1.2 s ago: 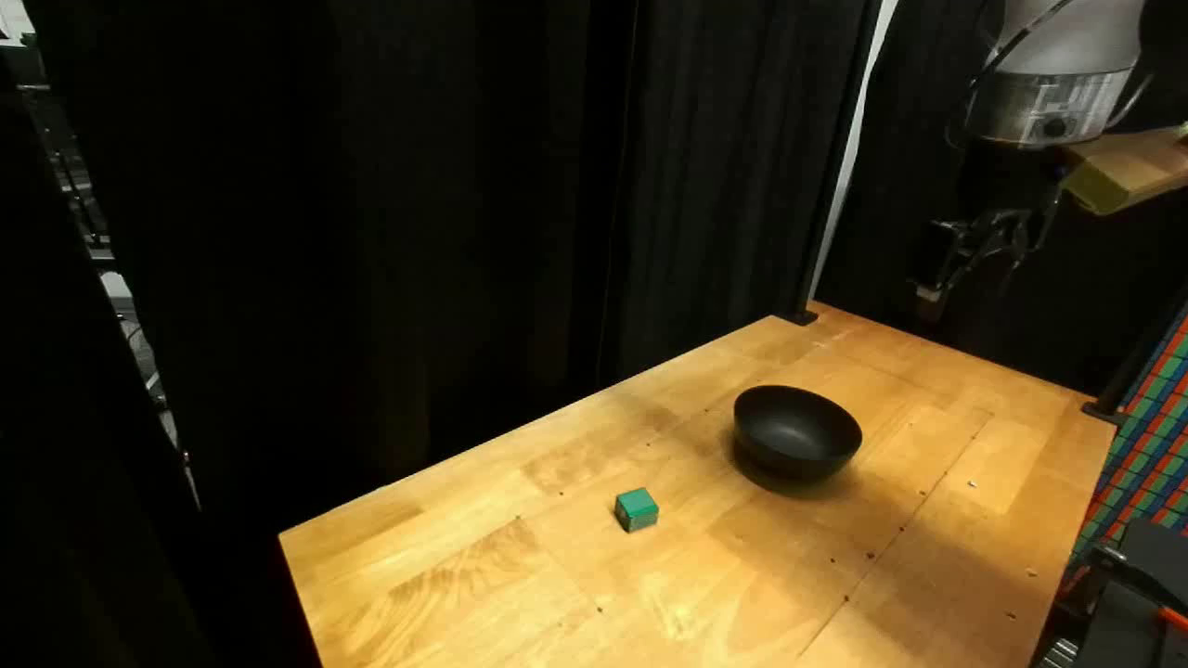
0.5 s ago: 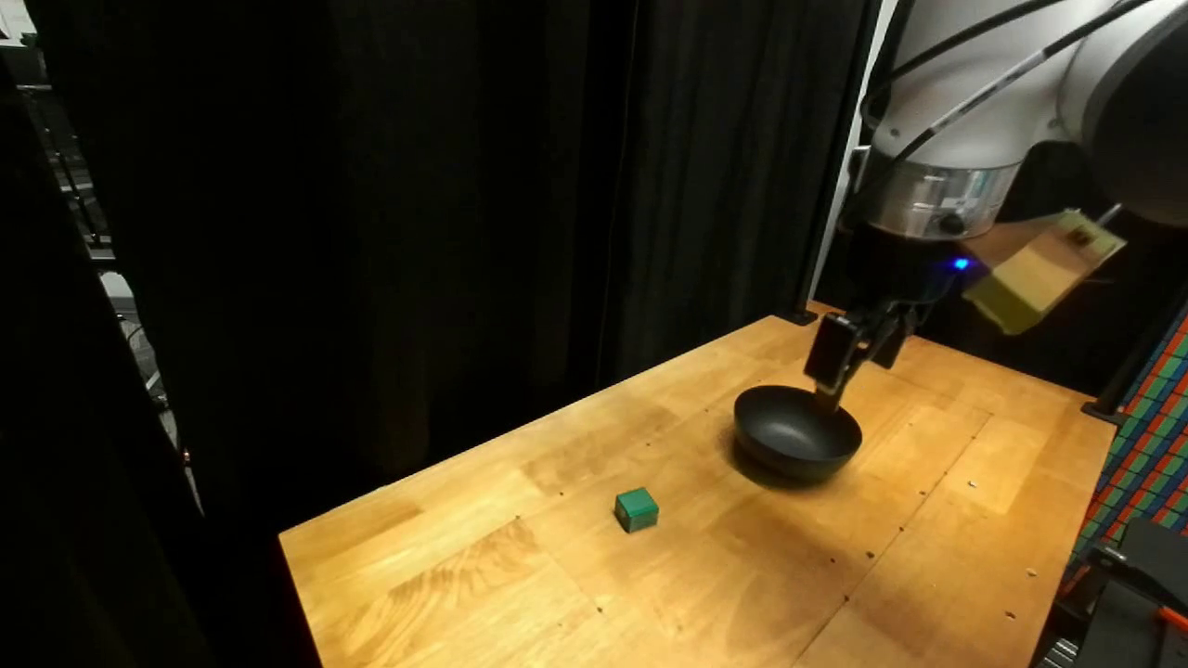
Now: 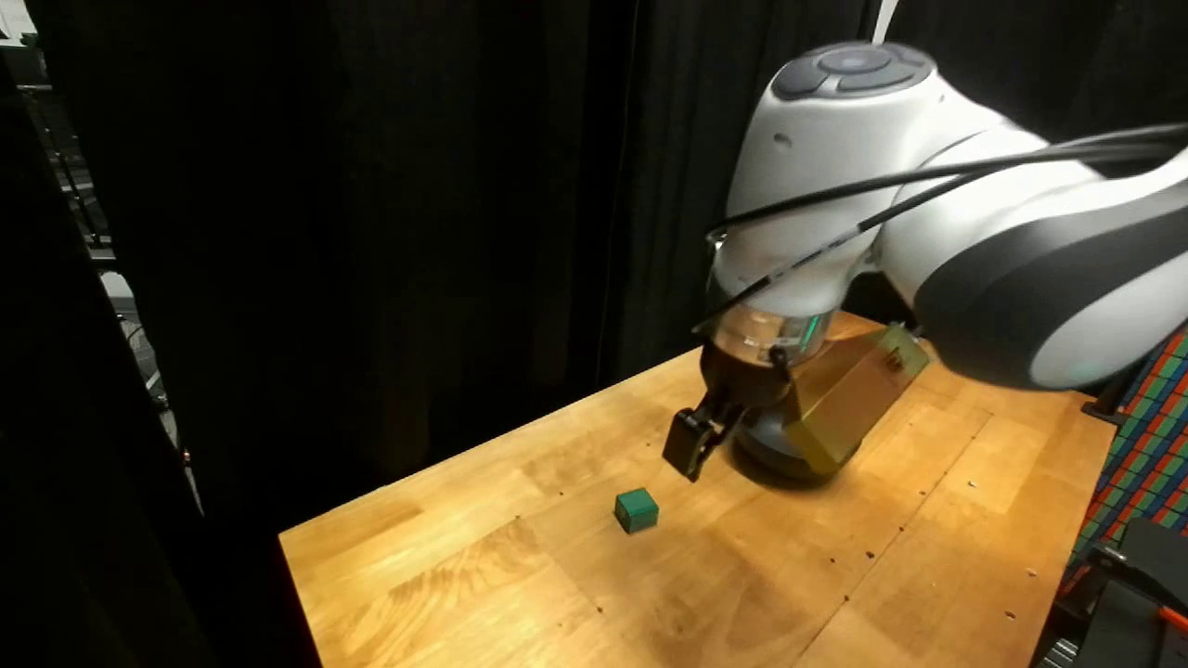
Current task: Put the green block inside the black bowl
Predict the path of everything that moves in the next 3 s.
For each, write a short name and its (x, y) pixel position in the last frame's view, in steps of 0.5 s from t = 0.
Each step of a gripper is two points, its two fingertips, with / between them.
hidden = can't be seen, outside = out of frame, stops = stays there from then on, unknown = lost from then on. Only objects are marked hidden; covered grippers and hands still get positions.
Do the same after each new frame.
green block: (637, 510) (637, 510) (637, 511) (649, 493) (701, 404) (752, 428) (796, 449)
gripper: (744, 421)/(691, 470) (669, 483)/(617, 531) (648, 489)/(612, 516) (649, 491)/(621, 510) (714, 372)/(690, 394) (805, 331)/(773, 361) (834, 251)/(784, 290)

